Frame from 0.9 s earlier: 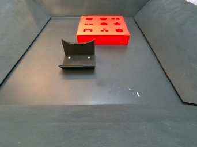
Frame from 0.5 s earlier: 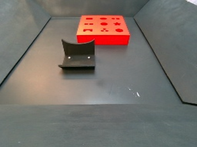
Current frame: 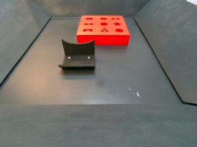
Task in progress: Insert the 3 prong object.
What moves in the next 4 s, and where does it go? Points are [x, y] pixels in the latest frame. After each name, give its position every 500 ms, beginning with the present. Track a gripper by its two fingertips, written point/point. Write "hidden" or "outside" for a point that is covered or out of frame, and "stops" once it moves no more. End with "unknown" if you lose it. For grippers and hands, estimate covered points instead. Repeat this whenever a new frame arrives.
brown three-prong peg: hidden hidden [101, 6] [104, 11] [105, 15] [105, 17] [105, 19] [105, 21] [105, 22]
robot gripper: outside outside [95, 5]/[104, 3] [98, 10]/[107, 8] [99, 14]/[108, 12] [99, 16]/[108, 15] [99, 18]/[108, 16] [99, 20]/[108, 18] [99, 21]/[107, 20]

